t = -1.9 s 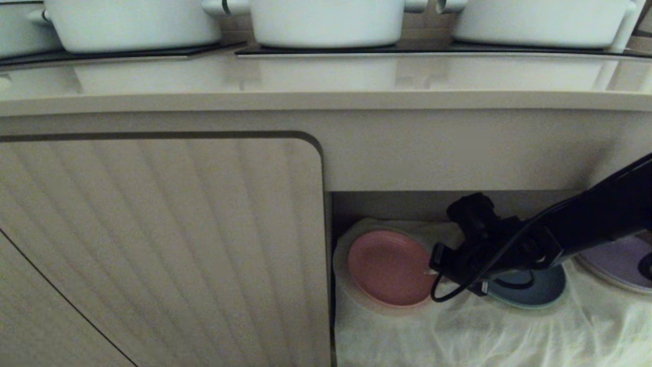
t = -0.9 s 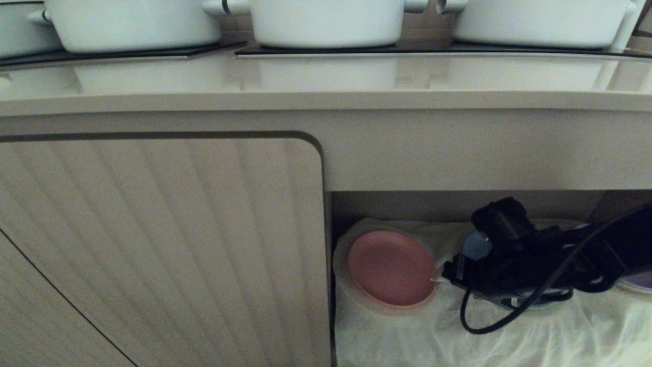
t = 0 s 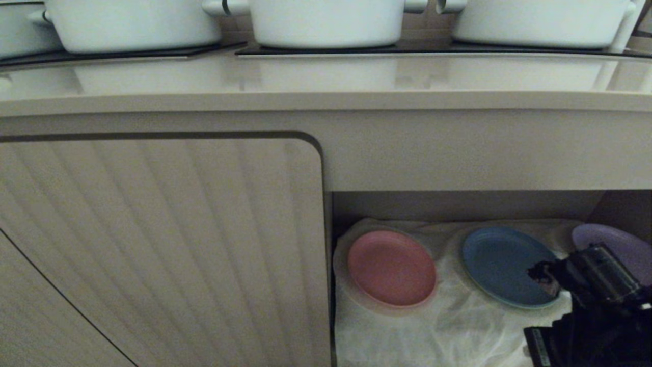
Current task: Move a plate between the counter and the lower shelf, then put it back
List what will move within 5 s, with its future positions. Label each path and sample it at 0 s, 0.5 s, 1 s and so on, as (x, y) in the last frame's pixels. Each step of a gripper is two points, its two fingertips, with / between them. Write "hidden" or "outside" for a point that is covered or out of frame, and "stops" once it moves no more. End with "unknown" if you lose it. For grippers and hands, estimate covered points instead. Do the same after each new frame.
robot's right gripper: (524, 354)/(526, 354) outside outside outside outside outside outside outside outside (636, 340)/(639, 339) (573, 327)/(574, 326)

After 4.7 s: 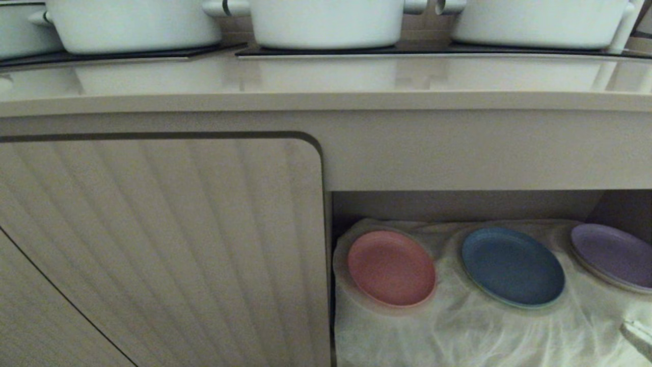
robot's right gripper: (613, 328)/(615, 327) (560, 325)/(562, 323) (531, 323)/(532, 322) (501, 319)/(502, 318) (478, 308)/(479, 308) (456, 293)/(457, 292) (448, 291)/(449, 291) (444, 282)/(446, 282) (437, 274)/(439, 274) (429, 278)/(450, 276) (421, 279)/(451, 276)

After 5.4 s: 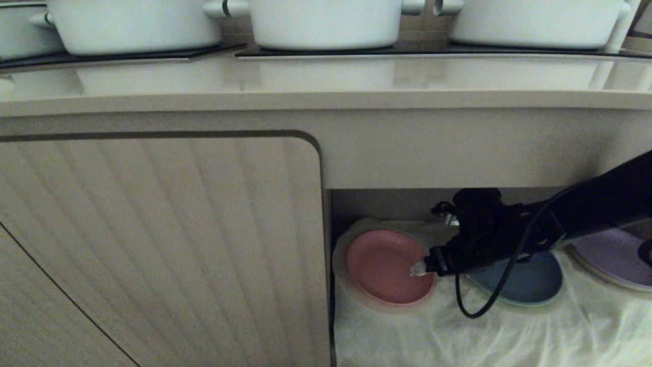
pink plate: (391, 267) (391, 266) (391, 265) (391, 265) (390, 263) (390, 263) (390, 263) (387, 263) (380, 268) (385, 278) (394, 281)
robot's right gripper: (412, 275)/(444, 271) (404, 278)/(438, 275) (403, 277)/(438, 274) (401, 276)/(436, 273) (401, 276)/(435, 273) (400, 275)/(434, 272) (400, 274)/(434, 272) (405, 275)/(431, 273) (418, 276)/(420, 275) (421, 275)/(423, 275) (434, 277)/(436, 277)

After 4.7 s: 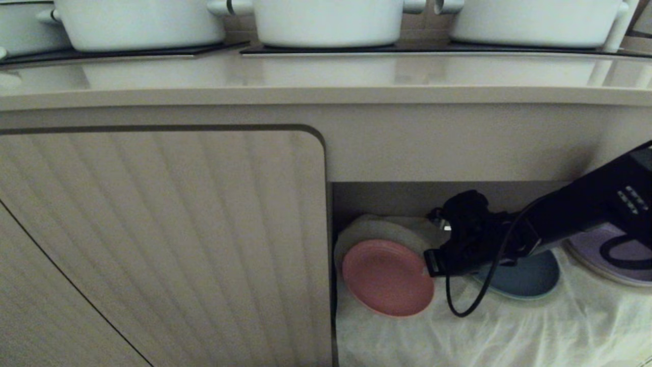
pink plate: (388, 278) (400, 284) (410, 295) (421, 306) (432, 314) (449, 323) (476, 343) (494, 357) hidden hidden hidden
robot's right gripper: (427, 275)/(429, 275) (438, 280)/(440, 280) (447, 282)/(449, 282) (459, 289)/(462, 289) (471, 296)/(473, 295) (491, 304)/(493, 304) (521, 320)/(523, 320) outside outside stops

